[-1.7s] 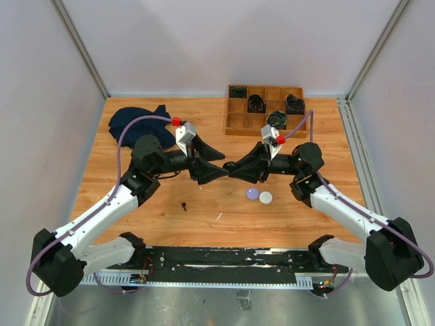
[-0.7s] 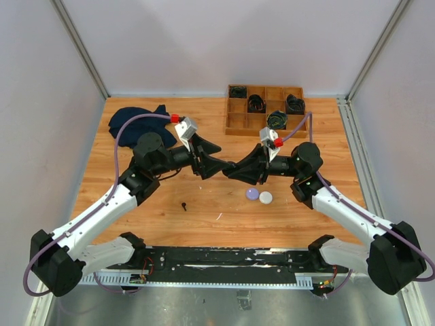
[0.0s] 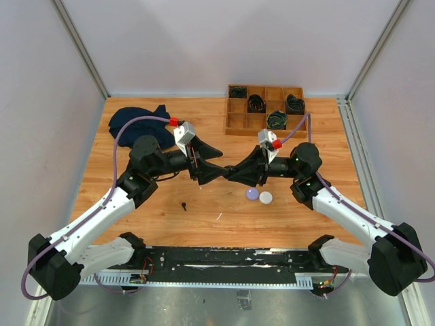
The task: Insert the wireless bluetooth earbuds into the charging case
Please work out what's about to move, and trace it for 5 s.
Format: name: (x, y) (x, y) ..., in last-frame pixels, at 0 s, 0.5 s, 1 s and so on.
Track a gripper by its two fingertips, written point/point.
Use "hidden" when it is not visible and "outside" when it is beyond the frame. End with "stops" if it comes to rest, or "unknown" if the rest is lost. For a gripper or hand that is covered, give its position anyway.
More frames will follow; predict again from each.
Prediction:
robot's left gripper: (222, 154)/(228, 170) (227, 165)/(229, 173) (227, 167)/(228, 171) (226, 165)/(227, 170) (227, 166)/(227, 170) (225, 160)/(228, 173) (222, 156)/(228, 170) (218, 150)/(226, 162) (216, 147)/(226, 161) (195, 154)/(211, 160) (176, 191)/(194, 187)

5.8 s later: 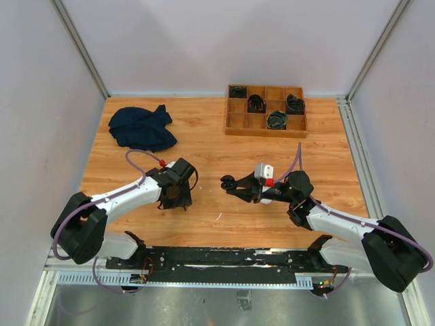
black charging case: (228, 182) (227, 183) (227, 184) (227, 184) (227, 182) (229, 177) (229, 175) stops
black earbud: (184, 206) (184, 206) (184, 206) (186, 202) (193, 190) (203, 174) hidden hidden hidden hidden hidden
robot's left gripper: (175, 206)/(188, 204) (179, 204)/(186, 203) (180, 204)/(186, 203) (182, 201)/(186, 201) (187, 182)/(190, 182) (198, 165)/(202, 165) (216, 163)/(219, 165) (226, 167)/(229, 170) (228, 167)/(231, 171) (231, 168)/(233, 171) (232, 167)/(237, 174)
robot's right gripper: (226, 190)/(227, 184) (226, 191)/(227, 186) (226, 191)/(227, 186) (225, 192)/(226, 186) (226, 190)/(227, 184) (227, 183)/(229, 178) stops

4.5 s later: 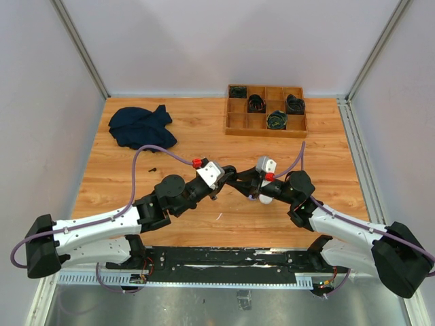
black charging case: (230, 173) (230, 172) (231, 173) (232, 177) (235, 180) (237, 177) stops
robot's left gripper: (231, 168)/(233, 172) (232, 167)/(237, 174) (228, 164)/(238, 175) (203, 151)/(222, 160) (165, 157)/(184, 156) (149, 165)/(166, 160) (149, 165)/(165, 160) (151, 171)/(165, 167) (149, 172)/(161, 169) (149, 170)/(158, 169) (151, 170)/(156, 169)
robot's right gripper: (227, 180)/(228, 175) (227, 180)/(229, 175) (227, 180)/(229, 175) (229, 182)/(231, 177) (232, 187)/(234, 182) (234, 183)/(236, 179) stops

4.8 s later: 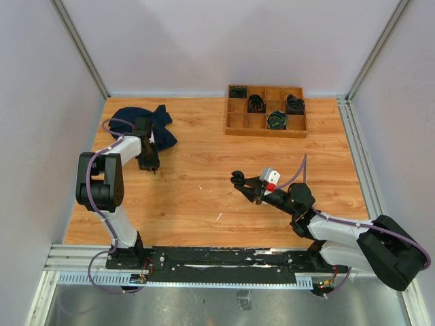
black charging case: (238, 178) (238, 178) (238, 178) (237, 175) (238, 172) (238, 170) (238, 170) (238, 171) (238, 171) (236, 171) (230, 171)
black earbud: (154, 171) (159, 173) (176, 168) (197, 170) (215, 170) (229, 170) (235, 170) hidden hidden hidden hidden
robot's left gripper: (150, 170)/(157, 169) (157, 170)/(161, 170) (174, 163)/(178, 163) (195, 162)/(199, 162) (217, 162)/(221, 163) (227, 162)/(231, 164) (231, 163)/(234, 165) (232, 165)/(236, 166) (231, 165)/(239, 169) (218, 161)/(234, 167) (221, 164)/(233, 170)
robot's right gripper: (235, 184)/(237, 179) (235, 184)/(238, 180) (235, 184)/(237, 180) (235, 181)/(237, 176) (234, 177)/(237, 172) (234, 177)/(237, 172) (234, 176)/(237, 172) (234, 177)/(237, 172) (234, 177)/(237, 172) (232, 178)/(234, 173) (226, 179)/(227, 174)

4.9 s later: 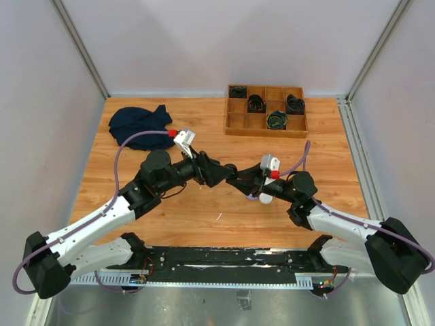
black charging case: (230, 171) (230, 173) (235, 178) (240, 183) (240, 188) (238, 192) stops
robot's left gripper: (220, 163)/(232, 170) (227, 168)/(233, 174) (223, 166)/(229, 174) (173, 153)/(194, 156) (142, 154)/(169, 153) (135, 153)/(162, 151) (136, 154)/(162, 151) (132, 164)/(155, 161) (130, 176)/(150, 173) stops
robot's right gripper: (227, 179)/(228, 173) (225, 181)/(226, 176) (225, 184)/(226, 180) (238, 189)/(240, 187) (237, 192)/(240, 191) (236, 199)/(241, 199) (235, 198)/(248, 196) (258, 185)/(280, 179) (296, 186)/(324, 182) (306, 187)/(334, 185) (304, 187)/(333, 185)

